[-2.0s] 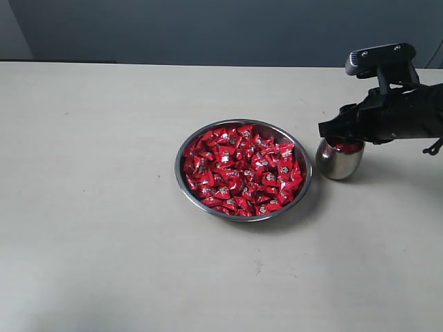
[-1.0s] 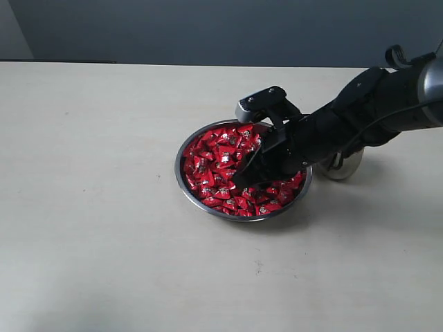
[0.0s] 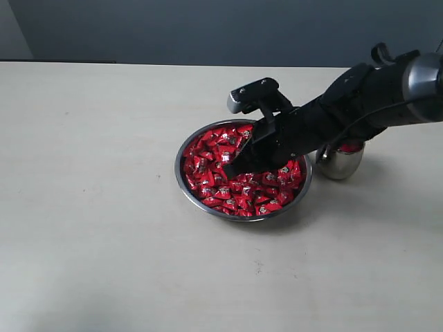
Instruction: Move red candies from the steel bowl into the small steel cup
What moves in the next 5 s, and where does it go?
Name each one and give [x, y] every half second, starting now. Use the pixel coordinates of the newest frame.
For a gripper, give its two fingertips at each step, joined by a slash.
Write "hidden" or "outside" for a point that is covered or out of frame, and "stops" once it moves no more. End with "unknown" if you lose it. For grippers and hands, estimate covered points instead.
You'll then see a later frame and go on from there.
robot's right gripper: [233, 166]/[234, 165] [288, 127]/[289, 127] [339, 127]/[340, 127] [329, 130]/[350, 123] [326, 112]/[349, 105] [259, 156]/[276, 148] [222, 160]/[237, 151] [216, 159]/[232, 149] [216, 161]/[232, 152] [215, 159]/[223, 156] [257, 129]/[267, 125]

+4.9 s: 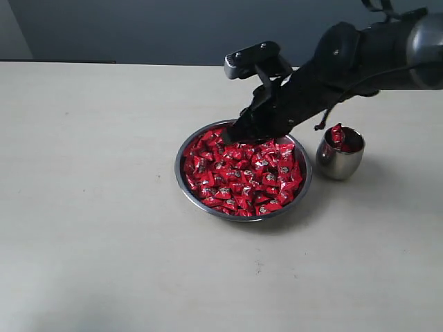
red wrapped candy: hidden [336, 131] [347, 146] [348, 146] hidden hidden hidden [349, 147] stops
red wrapped candy: [248, 192] [248, 192] [248, 192] [248, 192] [248, 192] [248, 192] hidden hidden hidden [335, 132] hidden
robot's right gripper: [236, 139]/[245, 135] [341, 133]/[353, 130] [337, 131]/[348, 129] [332, 125]/[357, 118] [271, 163]/[291, 150] [240, 184]/[257, 172] [237, 195]/[251, 186] [245, 172]/[245, 171] [311, 135]/[312, 135] [350, 137]/[351, 137] [343, 134]/[344, 134]

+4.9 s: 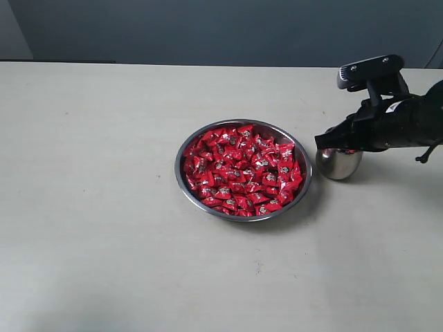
red wrapped candy: [269, 179] [269, 179] [269, 179] [269, 179] [269, 179] [269, 179] hidden hidden [339, 135] [343, 140] [343, 139]
robot's right gripper: [343, 134]/[344, 134] [331, 138]/[356, 130] [267, 145]/[288, 131] [249, 156]/[266, 141] [250, 167]/[267, 154] [256, 181]/[273, 166] [260, 173]/[267, 168] [285, 125]/[294, 120] [343, 126]/[354, 124] [334, 136]/[357, 130] [280, 134]/[301, 122]

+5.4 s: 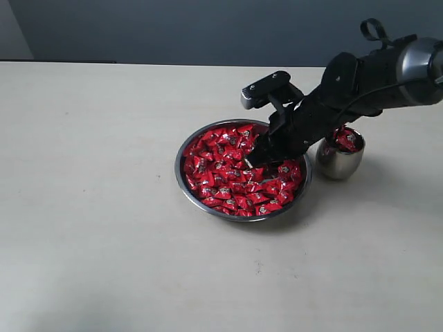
red wrapped candy: [254, 175] [254, 175] [266, 137] [273, 113] hidden hidden hidden hidden [357, 140] stops
robot's right gripper: [254, 163]/[271, 152] [253, 172]/[267, 163] [258, 140]/[258, 140] [316, 104]/[317, 104] [334, 132]/[335, 132] [343, 134]/[344, 134] [343, 134]/[344, 134] [336, 133]/[352, 128] [346, 83]/[365, 80] [383, 61]/[383, 60] outside

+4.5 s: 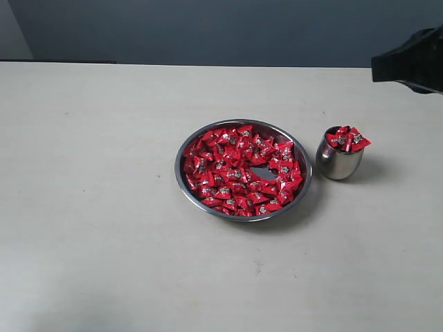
robot's right gripper: [383, 61]/[383, 60] outside outside outside outside outside stops

